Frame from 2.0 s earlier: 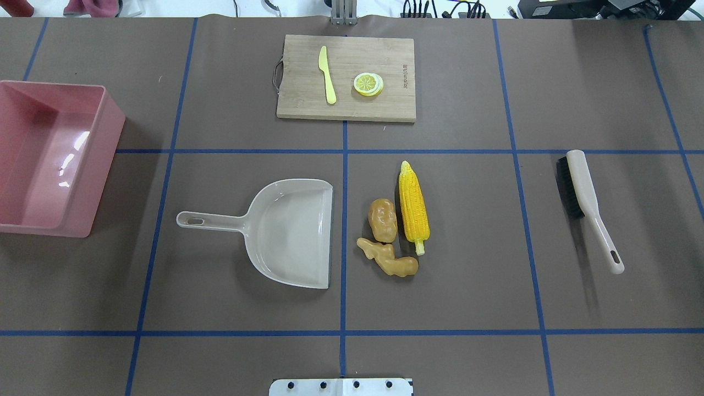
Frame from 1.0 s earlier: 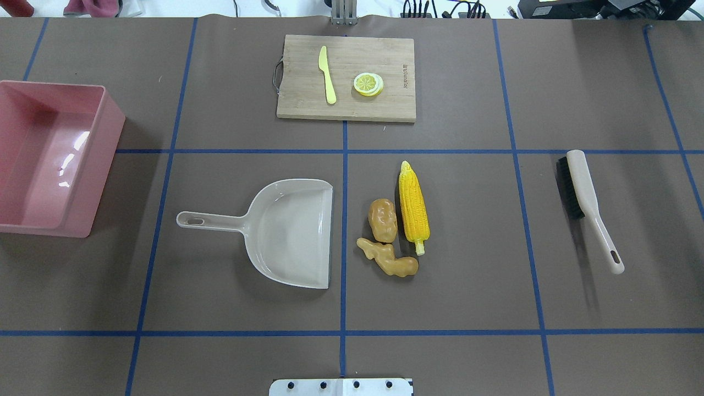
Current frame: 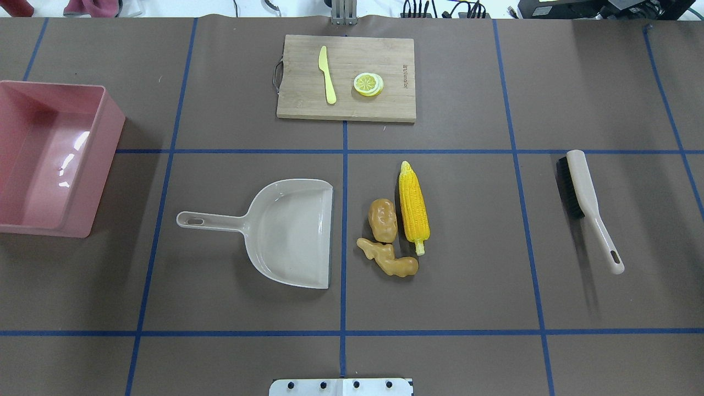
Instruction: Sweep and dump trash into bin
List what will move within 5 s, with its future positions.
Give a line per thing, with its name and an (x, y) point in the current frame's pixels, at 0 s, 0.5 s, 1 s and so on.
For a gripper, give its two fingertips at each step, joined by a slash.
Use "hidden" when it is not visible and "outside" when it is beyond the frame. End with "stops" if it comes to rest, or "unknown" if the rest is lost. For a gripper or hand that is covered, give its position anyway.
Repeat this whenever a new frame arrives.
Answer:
beige hand brush with black bristles: (585, 204) (585, 204) (585, 204) (585, 204) (585, 204) (585, 204) (585, 204) (585, 204) (585, 204) (585, 204) (565, 193)
robot's left gripper: outside outside outside outside (20, 132)/(53, 152) (82, 160)/(99, 195) (143, 180)/(153, 219) (187, 199)/(195, 238) (197, 199)/(205, 239) stops
robot's right gripper: outside outside outside outside (689, 186)/outside (680, 234)/outside (627, 231)/(668, 225) (592, 227)/(632, 221) (582, 238)/(622, 234) (584, 252)/(609, 250) (609, 245)/(621, 245)

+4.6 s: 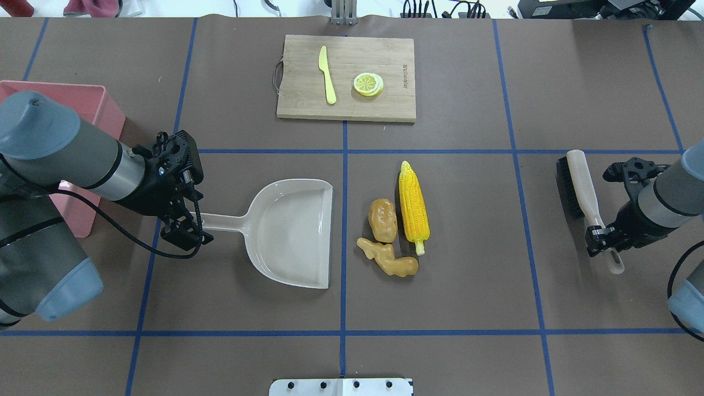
beige hand brush with black bristles: (585, 204) (558, 190) (531, 176) (501, 181) (475, 219) (462, 249) (449, 249) (429, 255) (408, 261) (388, 264) (368, 267)
yellow corn cob: (414, 207) (414, 207) (414, 207) (414, 207) (414, 207) (414, 207) (412, 207) (400, 208) (381, 209) (363, 209) (346, 209)
brown potato: (383, 220) (383, 220) (383, 220) (383, 220) (383, 220) (383, 220) (383, 220) (374, 220) (357, 220) (338, 219) (320, 218)
tan ginger root: (388, 259) (388, 259) (388, 259) (388, 259) (388, 259) (388, 259) (388, 259) (385, 260) (374, 263) (355, 265) (335, 267)
robot's left gripper: (201, 200)/(210, 239) (195, 193)/(204, 232) (184, 169)/(191, 211) (194, 177)/(197, 220) (213, 185)/(211, 227) (213, 189)/(211, 230) (212, 190)/(210, 232) (213, 192)/(211, 233) (211, 195)/(209, 235) stops
robot's right gripper: (589, 253)/(611, 252) (612, 241)/(624, 241) (560, 217)/(574, 216) (512, 232)/(526, 229) (484, 275)/(498, 272) (472, 304)/(486, 302) (456, 299)/(469, 296) (435, 305)/(448, 303) (412, 311)/(425, 309) (387, 316)/(400, 314) (365, 318)/(378, 318)

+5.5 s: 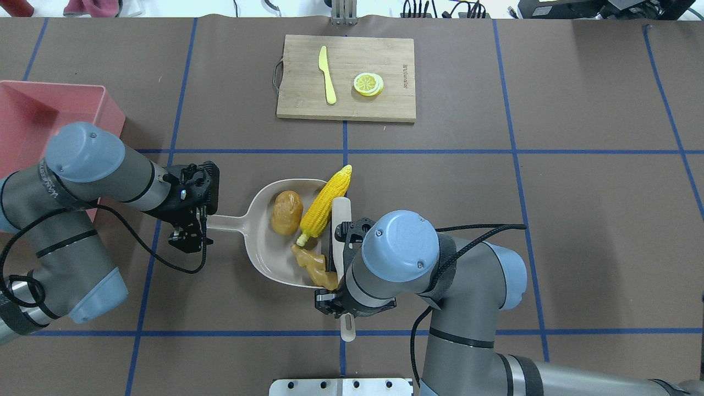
beige hand brush with black bristles: (342, 264) (326, 260) (319, 261) (361, 255) (386, 271) (391, 298) (385, 308) (369, 309) (350, 305) (332, 296) (324, 282)
robot's right gripper: (338, 314)/(352, 314) (318, 311)/(332, 312) (306, 311)/(319, 313) (345, 300)/(360, 304) (379, 322)/(394, 324) (384, 355)/(399, 356) (378, 362)/(393, 363) (361, 362)/(376, 362) (344, 359)/(358, 359) (323, 350)/(338, 351) (312, 336)/(327, 337)

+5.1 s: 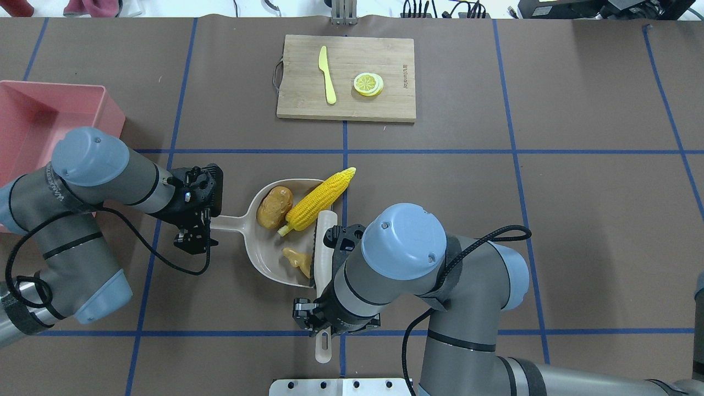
beige dustpan: (277, 231) (277, 231) (277, 231) (277, 231) (277, 231) (277, 231) (277, 231) (278, 223) (278, 217) stops
beige hand brush with black bristles: (323, 280) (352, 284) (357, 295) (337, 307) (315, 288) (307, 258) (363, 235) (409, 205) (449, 175) (449, 178) (427, 199)
tan ginger root: (309, 266) (312, 267) (312, 267) (301, 267) (281, 261) (281, 260) (282, 261) (289, 245) (296, 233) stops
robot's left gripper: (218, 203)/(216, 243) (220, 203)/(217, 242) (221, 203)/(219, 241) (221, 204)/(219, 240) (221, 204)/(218, 240) (221, 205)/(219, 239) (221, 206)/(219, 238) (222, 211)/(221, 233) stops
robot's right gripper: (313, 334)/(328, 335) (342, 334)/(356, 335) (347, 345)/(361, 346) (325, 351)/(339, 352) (297, 339)/(312, 340) (288, 309)/(303, 312) (350, 286)/(365, 290) (417, 261)/(432, 262) (456, 227)/(470, 226) (470, 220)/(483, 218) (434, 260)/(447, 257)

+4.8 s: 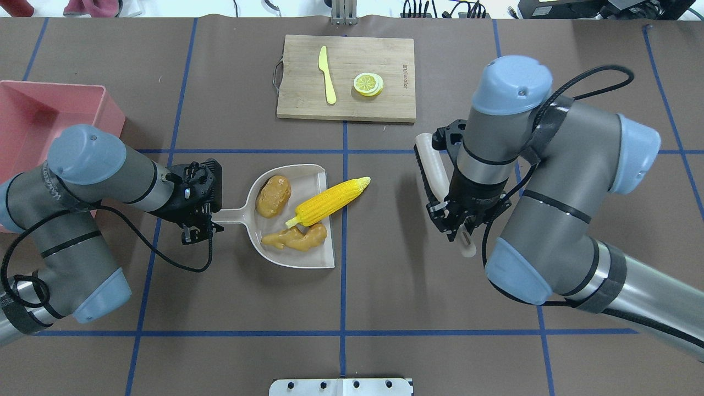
beige dustpan: (277, 217) (276, 217) (276, 217) (276, 217) (276, 217) (277, 216) (279, 215) (281, 213) (287, 209) (295, 199) (274, 153)
beige hand brush with black bristles: (441, 188) (411, 212) (376, 202) (348, 211) (324, 223) (313, 218) (318, 205) (366, 189) (435, 163) (505, 134) (562, 149)
yellow corn cob: (329, 201) (327, 201) (326, 201) (312, 210) (294, 219) (281, 218) (286, 217) (289, 215) (295, 212) (303, 202) (284, 157)
brown potato: (274, 196) (272, 196) (272, 196) (272, 196) (271, 195) (272, 194) (275, 193) (276, 192) (281, 188) (287, 178) (264, 135)
tan ginger root: (296, 238) (294, 238) (294, 238) (293, 244) (290, 250) (291, 250) (295, 250) (298, 249) (306, 246) (317, 236) (303, 189)
robot's left gripper: (222, 214)/(221, 229) (220, 214)/(220, 229) (220, 214)/(220, 229) (220, 215)/(220, 229) (220, 214)/(219, 229) (221, 214)/(221, 228) (224, 212)/(224, 227) (226, 212)/(226, 226) (231, 209)/(231, 224) (239, 203)/(240, 218) (221, 166)/(224, 182)
robot's right gripper: (450, 240)/(463, 237) (421, 264)/(434, 261) (383, 250)/(396, 248) (347, 259)/(360, 257) (323, 272)/(337, 272) (302, 269)/(316, 270) (310, 256)/(324, 257) (351, 233)/(365, 236) (437, 218)/(451, 220) (521, 188)/(534, 188) (574, 197)/(587, 197)

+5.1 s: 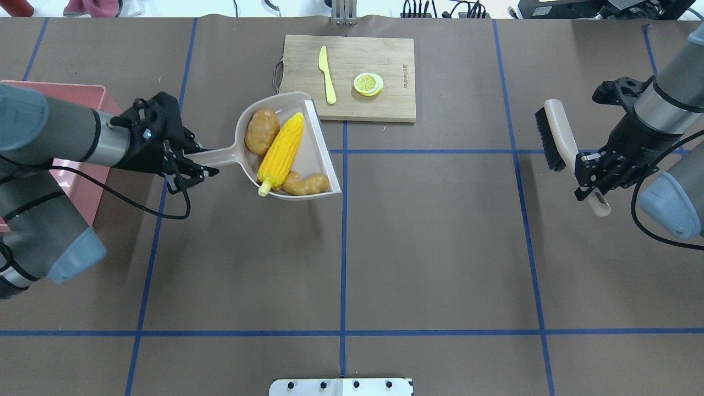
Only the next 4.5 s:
beige dustpan: (272, 148) (202, 79) (115, 62) (43, 86) (6, 118) (0, 160) (0, 173) (0, 173) (0, 176) (0, 179)
beige hand brush with black bristles: (568, 151) (581, 170) (572, 186) (570, 190) (558, 196) (552, 205) stops
yellow corn cob: (282, 152) (213, 81) (127, 61) (47, 82) (3, 112) hidden hidden hidden (74, 139) (77, 135)
brown potato: (262, 131) (187, 68) (94, 56) (16, 78) hidden hidden hidden hidden (26, 153) (24, 154)
tan ginger root: (301, 184) (241, 108) (163, 81) (90, 97) (46, 125) (20, 167) (9, 179) (5, 175) (28, 172) (66, 190)
robot's left gripper: (215, 158)/(218, 173) (143, 98)/(151, 111) (53, 96)/(65, 107) outside outside outside outside outside outside outside
robot's right gripper: (578, 199)/(590, 200) (593, 216)/(605, 216) (585, 230)/(597, 230) (582, 235)/(595, 234) (572, 238)/(596, 237) (570, 238)/(595, 237) (563, 227)/(606, 226) (602, 139)/(647, 139) (690, 82)/outside outside

